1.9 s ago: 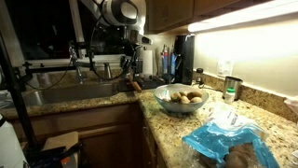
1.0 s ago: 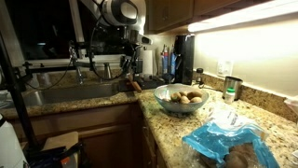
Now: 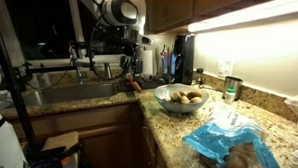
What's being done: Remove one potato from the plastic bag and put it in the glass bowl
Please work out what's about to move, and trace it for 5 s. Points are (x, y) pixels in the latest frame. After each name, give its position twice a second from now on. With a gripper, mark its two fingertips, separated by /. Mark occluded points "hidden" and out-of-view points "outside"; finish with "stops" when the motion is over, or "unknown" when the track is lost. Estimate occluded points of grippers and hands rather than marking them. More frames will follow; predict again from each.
gripper: (135, 81)/(125, 77) (135, 81)/(125, 77) (135, 81)/(125, 77) (135, 81)/(125, 77) (135, 81)/(125, 77) (135, 81)/(125, 77) (135, 81)/(125, 77) (135, 81)/(125, 77) (135, 81)/(125, 77) (140, 80)/(130, 75) (150, 78)/(141, 75)

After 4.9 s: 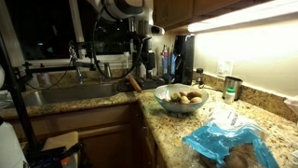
gripper: (149, 78)/(139, 74) (155, 81)/(147, 78) (157, 85)/(151, 82) (159, 89)/(153, 85) (160, 92)/(155, 88) (159, 93)/(155, 88) (170, 90)/(165, 85) (184, 102)/(180, 92) (206, 119)/(191, 104) (212, 121)/(194, 105) (224, 126)/(200, 109)

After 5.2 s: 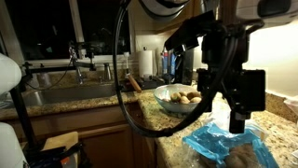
gripper: (236, 132)/(208, 113) outside/(233, 135) outside/(238, 149) outside/(238, 155) outside/(236, 155) outside/(242, 163) outside/(239, 156) outside/(235, 150) outside/(235, 153) outside/(234, 150) outside/(235, 149)

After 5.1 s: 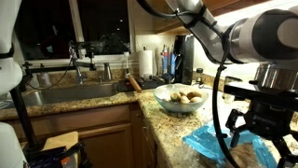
brown potato: (237, 161) (237, 161) (238, 161) (238, 161) (238, 161) (239, 161) (239, 161) (242, 162) (243, 161) (244, 156) (238, 144)
gripper: outside/(235, 149) outside/(236, 152) outside/(235, 150) outside/(231, 148) outside/(232, 147) outside/(230, 149) outside/(228, 151) outside/(230, 161) outside/(232, 161) (258, 163)/(236, 150) (245, 149)/(226, 142)

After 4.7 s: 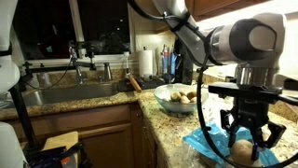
brown potato: (244, 153) (235, 139) (235, 125) (235, 117) (235, 113) (234, 105) (228, 100) (219, 96) (210, 93) (202, 90) (196, 88)
blue and clear plastic bag: (230, 142) (231, 142) (235, 142) (237, 140) (239, 139) (239, 139) (238, 139) (236, 141) stops
gripper: (254, 159)/(233, 148) (243, 142)/(224, 138) (244, 125)/(226, 124) (244, 114)/(226, 114) (243, 111)/(226, 112) (241, 103)/(225, 104) (235, 99)/(219, 101) (226, 95)/(211, 96) (215, 88)/(202, 90) (205, 87)/(193, 89) (200, 86)/(189, 88)

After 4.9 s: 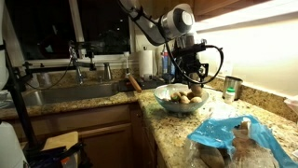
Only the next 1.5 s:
brown potato: (196, 87) (194, 89) (192, 91) (190, 93)
gripper: (202, 87)/(191, 88) (193, 86)/(183, 87) (193, 89)/(183, 90) (198, 91)/(184, 92)

